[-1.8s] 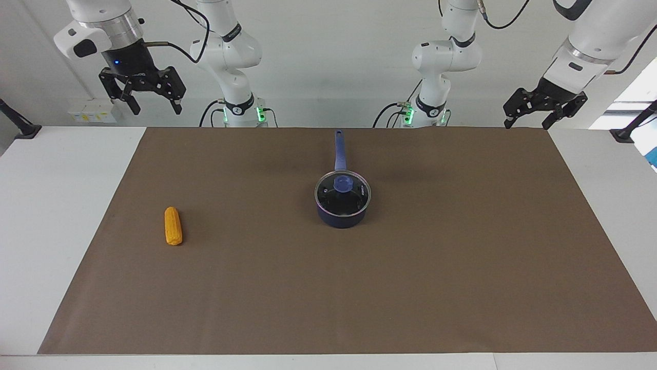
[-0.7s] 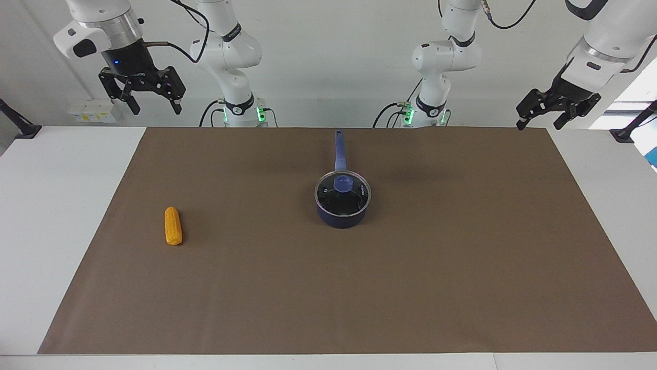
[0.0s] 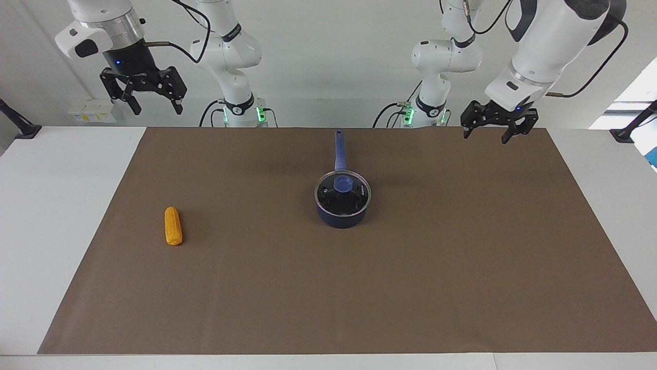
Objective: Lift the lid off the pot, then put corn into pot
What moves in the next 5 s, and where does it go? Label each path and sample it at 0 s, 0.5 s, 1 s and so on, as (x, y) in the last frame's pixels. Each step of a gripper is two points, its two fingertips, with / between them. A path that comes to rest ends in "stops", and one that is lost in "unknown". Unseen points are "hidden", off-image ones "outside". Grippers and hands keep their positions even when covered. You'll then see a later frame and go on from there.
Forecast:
yellow corn cob: (174, 226) (174, 226) (174, 226) (174, 226) (174, 226) (174, 226) (173, 227) (168, 226) (164, 213) (219, 192) (285, 179)
glass lid with blue knob: (343, 192) (343, 192) (343, 192) (343, 192) (343, 192) (343, 192) (343, 193) (349, 193) (373, 190) (433, 189) (495, 183)
robot's left gripper: (467, 136)/(502, 141) (433, 153)/(467, 160) (394, 170)/(425, 179) (352, 185)/(382, 191) (328, 181)/(356, 184) (327, 186)/(356, 188) (333, 189)/(350, 190) (337, 191)/(354, 192) (363, 186)/(381, 186) (426, 186)/(445, 187) (487, 179)/(507, 181)
robot's right gripper: (140, 112)/(179, 112) (143, 131)/(181, 131) (155, 177)/(191, 175) (162, 215)/(195, 210) (160, 225)/(191, 217) (161, 235)/(190, 225) (159, 235)/(187, 225) (166, 235)/(178, 231) (160, 217)/(173, 213) (201, 189)/(214, 187) (280, 180)/(292, 178)

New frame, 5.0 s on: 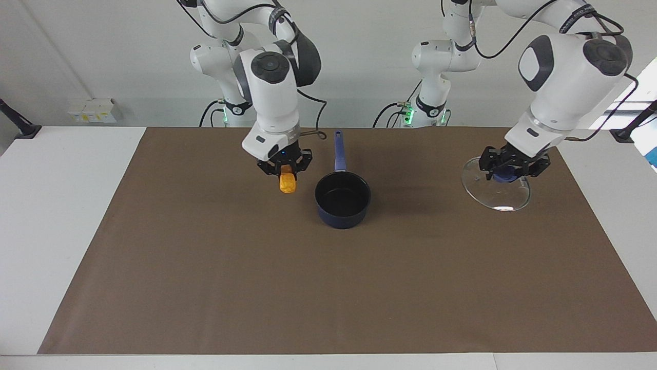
yellow corn cob: (287, 179) (324, 188) (344, 190) (343, 195) (344, 196) (346, 198) (342, 203) stops
glass lid with blue knob: (497, 183) (507, 174) (504, 173) (485, 175) (473, 183) stops
robot's left gripper: (489, 178)/(509, 181) (509, 167)/(529, 171) (497, 168)/(515, 172) (478, 171)/(494, 174) (466, 181)/(481, 183) (465, 183)/(481, 185) (468, 185)/(495, 189) (479, 186)/(509, 189) (496, 174)/(528, 176) (504, 158)/(538, 159) (510, 135)/(544, 136)
robot's right gripper: (282, 180)/(294, 179) (322, 194)/(333, 192) (335, 193)/(346, 190) (335, 198)/(346, 195) (336, 198)/(346, 196) (338, 200)/(348, 197) (336, 202)/(348, 198) (329, 202)/(355, 194) (292, 191)/(323, 186) (220, 169)/(255, 169) (174, 138)/(211, 140)

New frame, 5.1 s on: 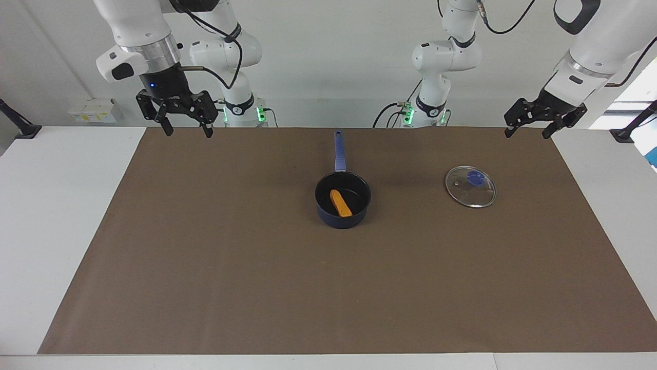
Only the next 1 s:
robot's right gripper: (171, 132)/(208, 134) (151, 115)/(188, 116) (144, 116)/(183, 117)

